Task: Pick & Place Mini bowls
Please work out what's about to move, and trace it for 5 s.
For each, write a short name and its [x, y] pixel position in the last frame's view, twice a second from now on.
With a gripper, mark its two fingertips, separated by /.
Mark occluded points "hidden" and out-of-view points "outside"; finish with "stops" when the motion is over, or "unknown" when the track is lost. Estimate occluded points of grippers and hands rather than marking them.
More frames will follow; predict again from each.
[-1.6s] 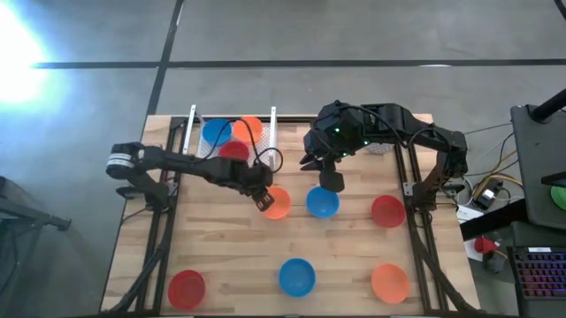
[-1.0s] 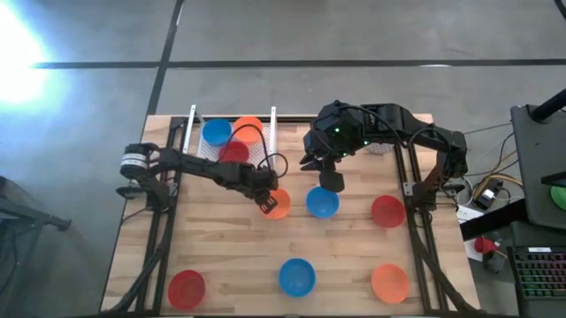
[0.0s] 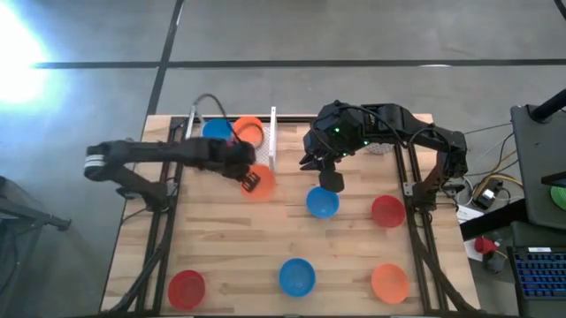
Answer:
orange mini bowl: [257, 182] [252, 155] [247, 128] [246, 125] [247, 127] stops
robot's left gripper: [248, 171]/[248, 171] [226, 131]/[226, 131] [233, 120]/[233, 120] [236, 122]/[236, 122] [235, 123]/[236, 123] [234, 121]/[238, 122] [235, 119]/[236, 119] [236, 122]/[236, 122] [232, 120]/[232, 120] [225, 152]/[225, 152] [223, 188]/[223, 188]

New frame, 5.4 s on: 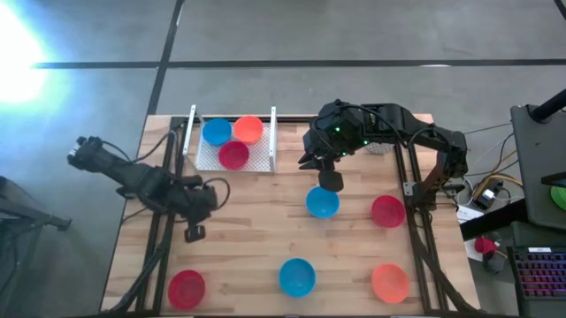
red mini bowl: [187, 290] [187, 290] [187, 290] [187, 290] [187, 290] [186, 290] [186, 290] [183, 291] [187, 290] [198, 267] [210, 214]
robot's left gripper: [209, 217]/[209, 217] [197, 247]/[197, 247] [195, 250]/[195, 250] [198, 250]/[197, 252] [198, 263]/[196, 268] [196, 269]/[194, 273] [189, 272]/[187, 277] [191, 274]/[189, 279] [187, 280]/[187, 280] [209, 258]/[209, 259] [214, 203]/[214, 203]

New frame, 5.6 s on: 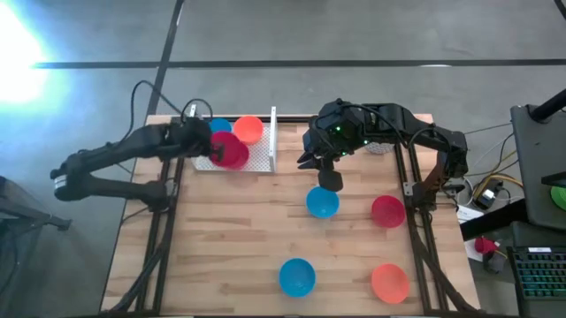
red mini bowl: [224, 149] [232, 144] [232, 149] [233, 152] stops
robot's left gripper: [211, 144]/[211, 144] [219, 137]/[219, 137] [222, 142]/[222, 142] [223, 144]/[223, 144] [225, 143]/[225, 143] [223, 142]/[226, 144] [222, 142]/[223, 142] [221, 149]/[221, 149] [225, 141]/[225, 141] [230, 157]/[230, 157] [234, 165]/[234, 165]
robot's right gripper: [299, 168]/[298, 164] [298, 167]/[298, 164] [298, 167]/[297, 164] [298, 167]/[297, 163] [298, 167]/[297, 163] [298, 167]/[297, 163] [298, 167]/[297, 163] [297, 167]/[297, 163] [303, 168]/[302, 164] [315, 181]/[316, 178] [330, 191]/[331, 188]

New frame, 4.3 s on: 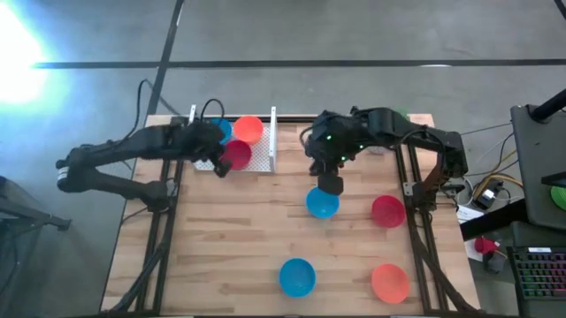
blue mini bowl: [323, 202] [323, 202] [323, 202] [323, 202] [322, 202] [312, 199] [282, 188] [266, 194] [264, 198] stops
robot's left gripper: [228, 149]/[228, 149] [233, 165]/[233, 165] stops
robot's right gripper: [310, 175]/[310, 172] [324, 188]/[325, 185] [334, 186]/[335, 184] [330, 190]/[333, 186] [328, 195]/[330, 192] [322, 191]/[322, 191] [287, 173]/[287, 173] [271, 184]/[271, 184] [270, 187]/[270, 187] [269, 190]/[271, 186] [275, 183]/[277, 180]

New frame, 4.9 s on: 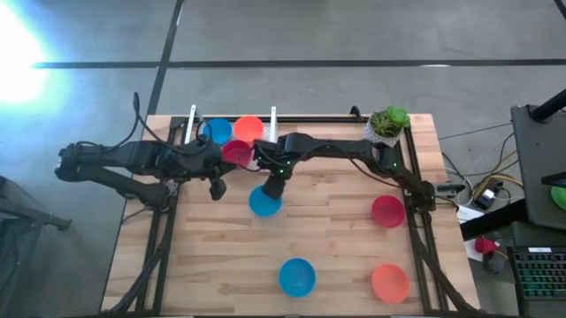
blue mini bowl: [265, 201] [265, 201] [265, 201] [265, 201] [265, 201] [265, 201] [265, 201] [265, 201] [264, 199] [257, 189] [237, 161]
robot's left gripper: [236, 166]/[236, 166] [232, 169]/[232, 169] [235, 169]/[237, 174] [243, 179]/[245, 185] [251, 181]/[254, 186] [252, 189]/[256, 193] [253, 191]/[257, 194] [254, 191]/[256, 193] [254, 194]/[254, 194] [247, 182]/[247, 182] [227, 156]/[227, 156]
robot's right gripper: [274, 186]/[276, 182] [280, 168]/[281, 165] [295, 161]/[296, 158] [308, 157]/[309, 154] stops

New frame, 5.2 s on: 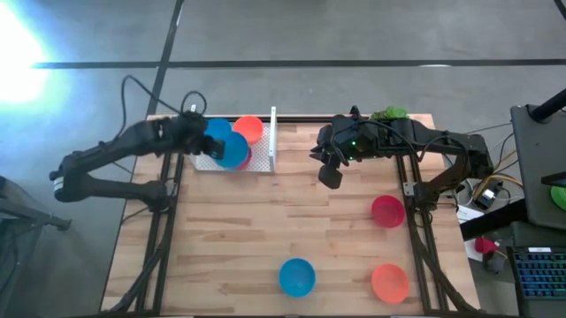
blue mini bowl: [230, 149] [221, 136] [216, 131] stops
robot's left gripper: [218, 143]/[218, 143] [205, 124]/[205, 124] [207, 121]/[207, 121] [208, 120]/[208, 120] [211, 116]/[211, 116] [212, 117]/[212, 117] [213, 115]/[214, 116] [214, 115]/[214, 115] [212, 113]/[214, 116] [215, 110]/[218, 114] [221, 113]/[221, 113]

